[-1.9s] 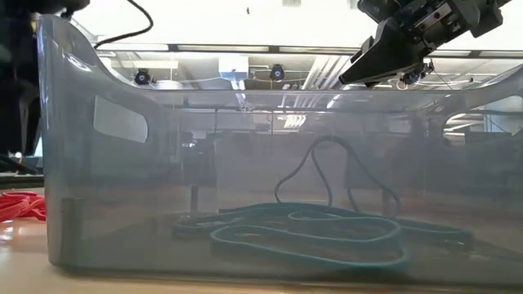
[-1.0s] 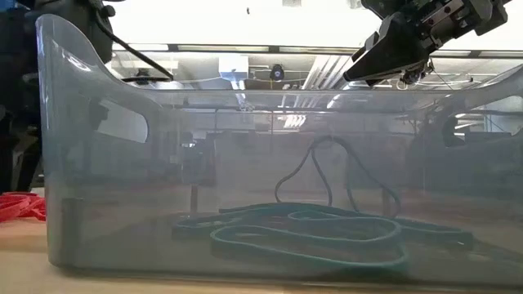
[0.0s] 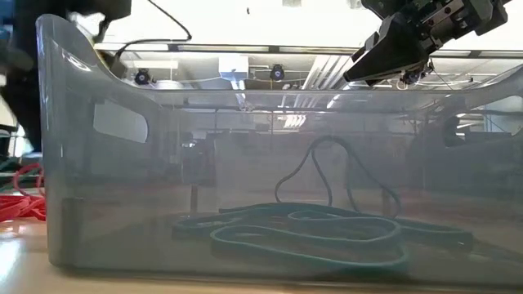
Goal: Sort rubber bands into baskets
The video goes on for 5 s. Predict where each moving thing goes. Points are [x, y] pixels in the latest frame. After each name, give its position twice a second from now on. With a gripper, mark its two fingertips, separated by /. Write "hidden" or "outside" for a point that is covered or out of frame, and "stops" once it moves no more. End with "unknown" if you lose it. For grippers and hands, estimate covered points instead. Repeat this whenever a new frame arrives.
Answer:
green rubber band: [20, 173] [69, 102] [121, 86] [172, 69] [224, 53] [293, 42] [278, 105] [286, 144] [284, 213] stops
robot's left gripper: [47, 133]/[47, 133] [88, 77]/[88, 77] [156, 15]/[156, 15] outside outside outside outside [305, 12]/[302, 7] [263, 31]/[252, 20] [189, 32]/[189, 32] [37, 82]/[37, 82]
robot's right gripper: [348, 75]/[348, 75] [347, 75]/[347, 75] [347, 76]/[347, 76] [347, 76]/[347, 76] [348, 77]/[348, 77] [349, 79]/[349, 79] [352, 83]/[352, 83] [354, 87]/[354, 87] stops

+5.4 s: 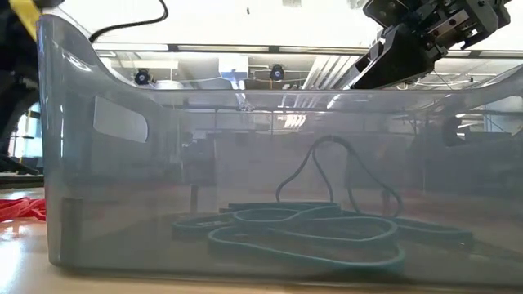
green rubber band: hidden hidden hidden [37, 163] [123, 53] [199, 32] [250, 101] [251, 139] [252, 176] [253, 206] [253, 206]
robot's left gripper: outside outside outside [34, 130]/[34, 130] [113, 18]/[113, 18] outside [263, 36]/[263, 36] [262, 61]/[258, 56] [212, 17]/[211, 16] outside outside
robot's right gripper: [355, 87]/[355, 87] [355, 88]/[355, 88] [355, 87]/[355, 87] [353, 84]/[353, 84] [349, 87]/[349, 87] [339, 88]/[339, 88] [339, 88]/[339, 88] [340, 93]/[340, 93] stops

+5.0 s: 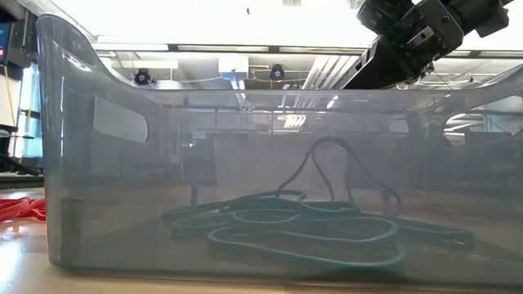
green rubber band: hidden hidden hidden hidden hidden hidden hidden hidden [45, 24] [162, 20] [245, 43]

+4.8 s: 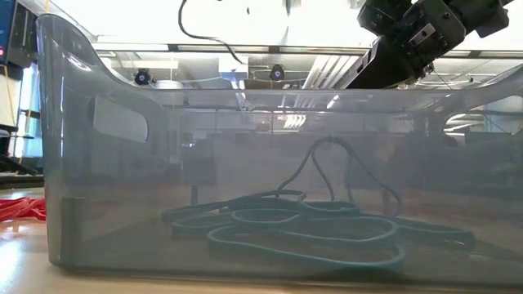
green rubber band: [233, 18] [263, 81] [289, 140] [293, 180] [294, 184] [295, 191] [296, 197] stops
green rubber band: hidden hidden hidden hidden hidden hidden hidden hidden hidden [18, 90] [112, 68]
robot's left gripper: outside outside [304, 40]/[302, 33] [228, 20]/[214, 3] outside outside outside outside outside outside [159, 11]/[159, 11]

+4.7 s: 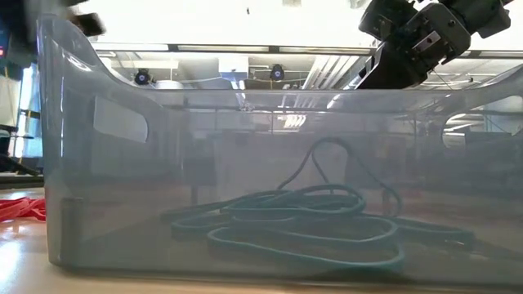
green rubber band: [18, 90] [175, 54] [255, 80] [294, 181] [294, 194] stops
robot's left gripper: [49, 21]/[49, 21] outside outside [282, 35]/[275, 21] outside outside outside [245, 13]/[245, 13] [237, 22]/[237, 22] [237, 24]/[237, 24] [237, 26]/[237, 26]
robot's right gripper: [347, 102]/[347, 102] [348, 103]/[348, 103] [348, 104]/[348, 104] [349, 105]/[349, 105] [347, 104]/[347, 104] [347, 104]/[347, 104] [348, 98]/[348, 98] [351, 85]/[351, 85] [408, 70]/[403, 78] outside outside

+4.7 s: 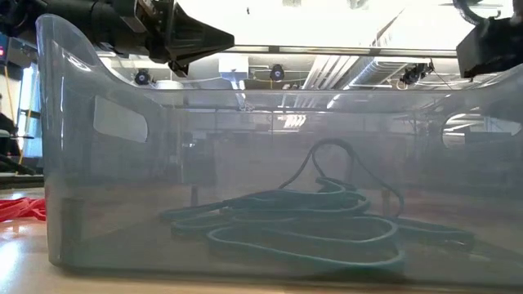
green rubber band: hidden hidden hidden hidden hidden [406, 42] [336, 75] [315, 159] [340, 190] [372, 204] [372, 204]
robot's right gripper: outside outside outside outside [460, 46]/[460, 46] outside outside [315, 40]/[315, 40] [350, 30]/[340, 48] outside outside

